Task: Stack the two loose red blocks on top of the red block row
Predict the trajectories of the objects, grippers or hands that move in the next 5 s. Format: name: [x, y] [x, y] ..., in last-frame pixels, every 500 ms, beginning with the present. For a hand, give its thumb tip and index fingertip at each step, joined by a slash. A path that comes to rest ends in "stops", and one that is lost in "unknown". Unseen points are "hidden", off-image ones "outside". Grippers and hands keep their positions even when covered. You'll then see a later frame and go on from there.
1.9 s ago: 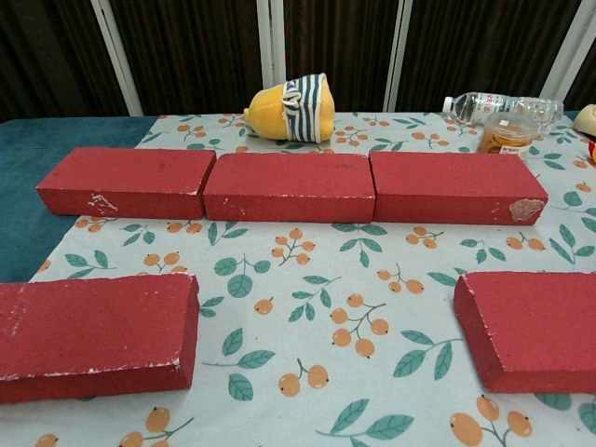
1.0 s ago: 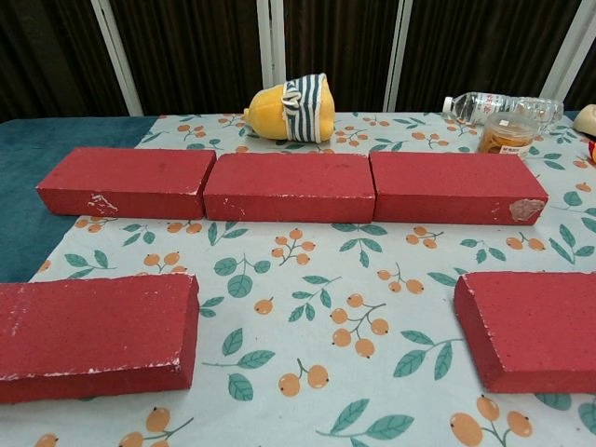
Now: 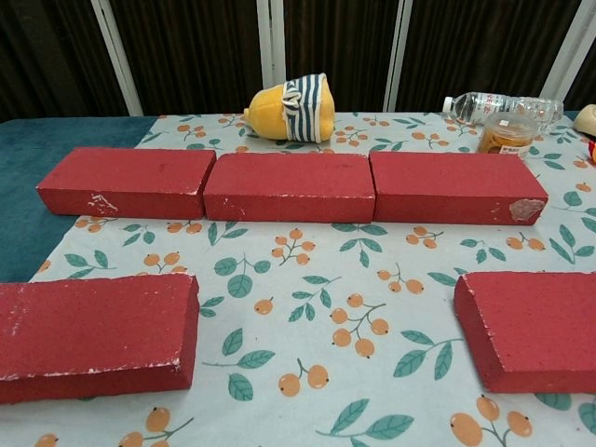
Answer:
red block: [587, 331] [587, 331] [586, 330] [581, 326] [578, 321] [565, 249] [517, 150] [416, 131] [378, 137] [384, 149] [388, 155]
right robot hand: outside [594, 372]/[571, 260] [594, 372]/[542, 257] [594, 372]/[525, 259] [594, 369]/[519, 260] [590, 293]/[517, 191] [534, 182]/[475, 102] [420, 154]/[376, 94] [378, 157]/[340, 105] [384, 169]/[347, 118] [388, 174]/[352, 123]

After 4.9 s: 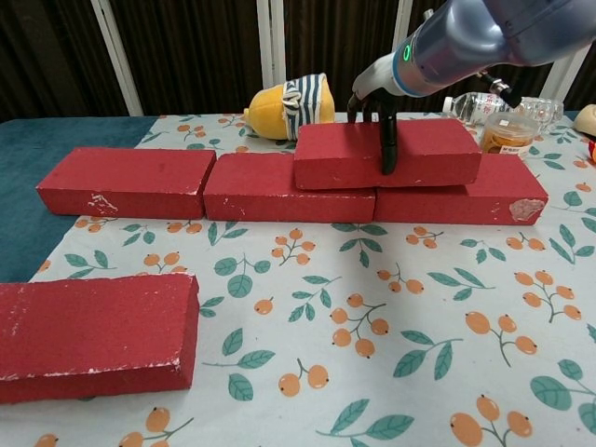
left robot hand: outside outside outside outside outside outside outside outside outside [58, 375]/[133, 249] [63, 393]/[141, 267]
right robot hand: [387, 173]/[351, 122] [391, 176]/[355, 125] [392, 177]/[356, 124] [389, 176]/[353, 119] [409, 148]/[366, 83] outside outside outside outside outside outside

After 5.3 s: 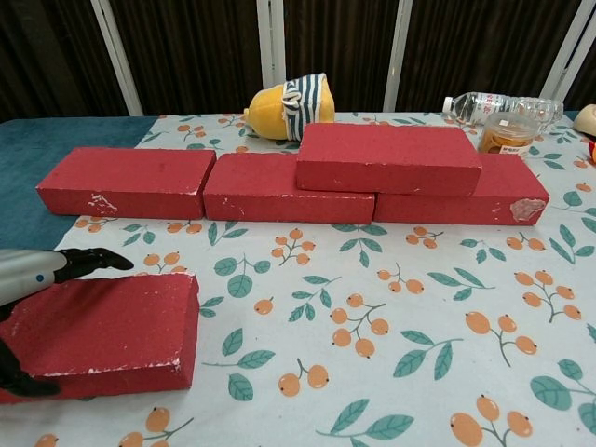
red block with chipped edges: [71, 338] [61, 333] [65, 299] [87, 213] [123, 124] [153, 107] [178, 128] [195, 142] [206, 149] [211, 149] [214, 153]
left robot hand: [58, 388]/[132, 266] [42, 381]/[109, 259] [47, 344]/[108, 233] [71, 246]/[129, 162] [113, 144]/[169, 80] [145, 127]/[190, 70] [169, 148]/[212, 94] [186, 161]/[227, 108] [199, 168]/[236, 115] [205, 168]/[241, 115] [209, 172]/[243, 121]

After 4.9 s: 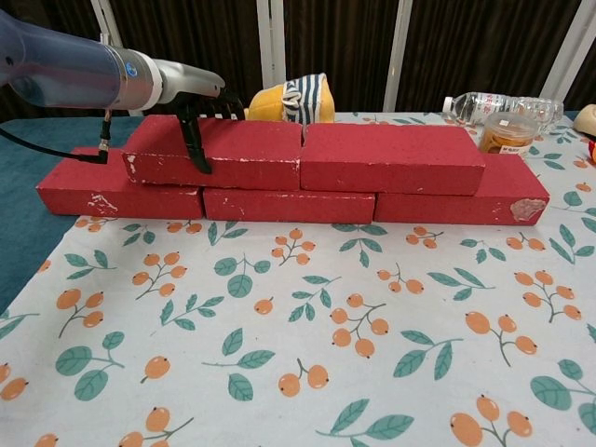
left robot hand: [209, 172]/[243, 121] [214, 174]/[246, 123] [212, 174]/[245, 120] [209, 175]/[243, 115] [214, 174]/[248, 113] [217, 175]/[251, 113] [218, 174]/[253, 113] [216, 165]/[252, 106] [172, 155]/[205, 101] [87, 147]/[110, 104] [89, 176]/[122, 133]

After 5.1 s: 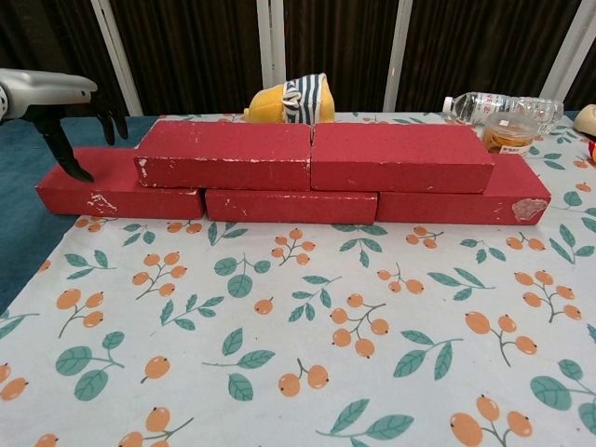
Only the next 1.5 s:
left robot hand: [91, 181]/[126, 138] [115, 194]/[144, 145] [104, 183]/[133, 141] outside

